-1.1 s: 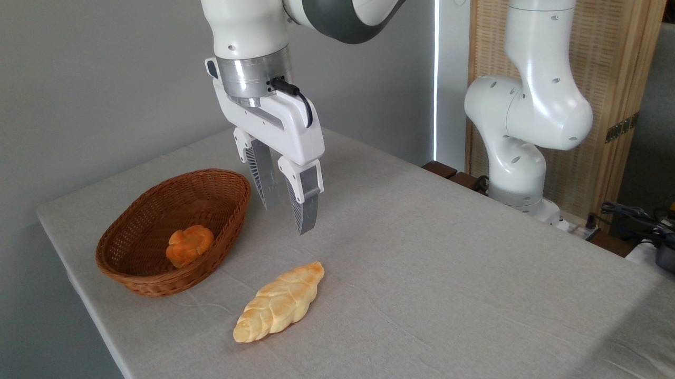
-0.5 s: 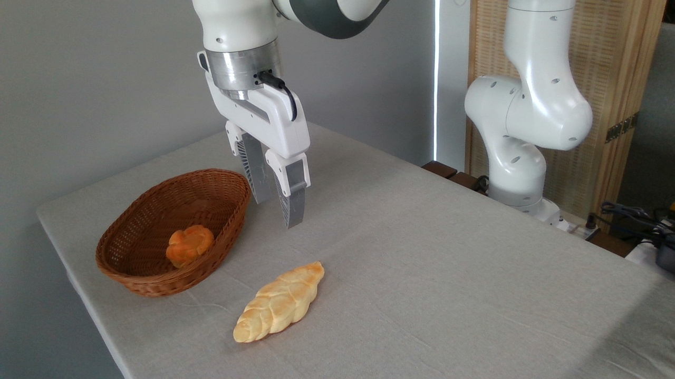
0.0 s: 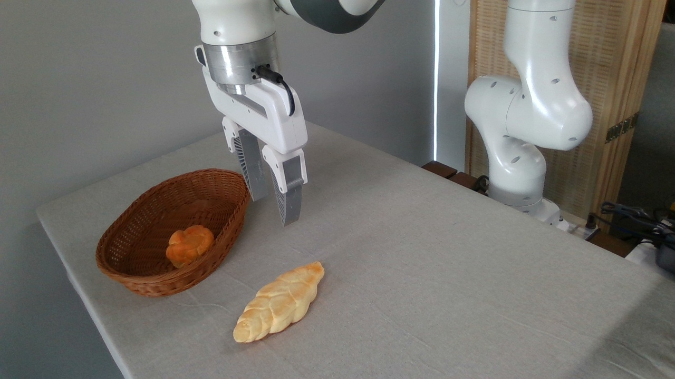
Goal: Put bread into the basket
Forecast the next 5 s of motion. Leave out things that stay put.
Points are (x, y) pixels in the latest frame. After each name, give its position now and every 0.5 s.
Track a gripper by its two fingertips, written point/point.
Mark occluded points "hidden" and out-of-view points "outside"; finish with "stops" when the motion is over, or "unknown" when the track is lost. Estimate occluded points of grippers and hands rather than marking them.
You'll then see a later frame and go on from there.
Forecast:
robot gripper: (255, 201)/(286, 225) (255, 202)/(286, 226) (255, 202)/(287, 227) (255, 202)/(287, 227) (255, 202)/(287, 227) (254, 210)/(287, 236) (252, 224)/(286, 250) (268, 266)/(306, 292) (255, 283)/(299, 308) (259, 291)/(302, 317) (263, 291)/(304, 319)

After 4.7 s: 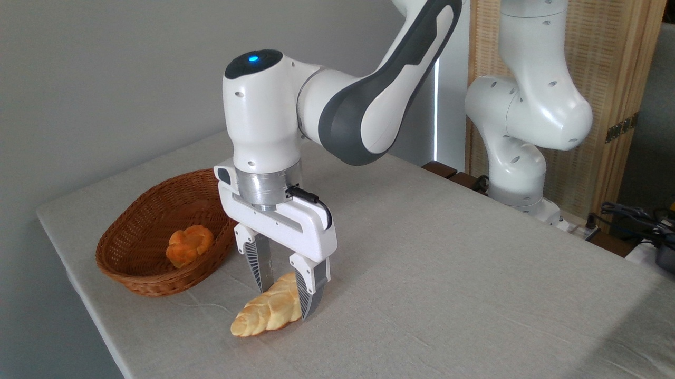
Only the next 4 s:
braided bread loaf: (277, 301) (276, 301) (274, 299) (239, 257) (195, 204) (185, 200) (178, 213) stops
robot gripper: (263, 293)/(305, 320) (264, 291)/(304, 319) (268, 289)/(295, 311) (237, 247)/(258, 266) (197, 196)/(214, 211) (180, 189)/(208, 209) (176, 194)/(209, 215) (211, 205)/(241, 225) (237, 213)/(265, 233)

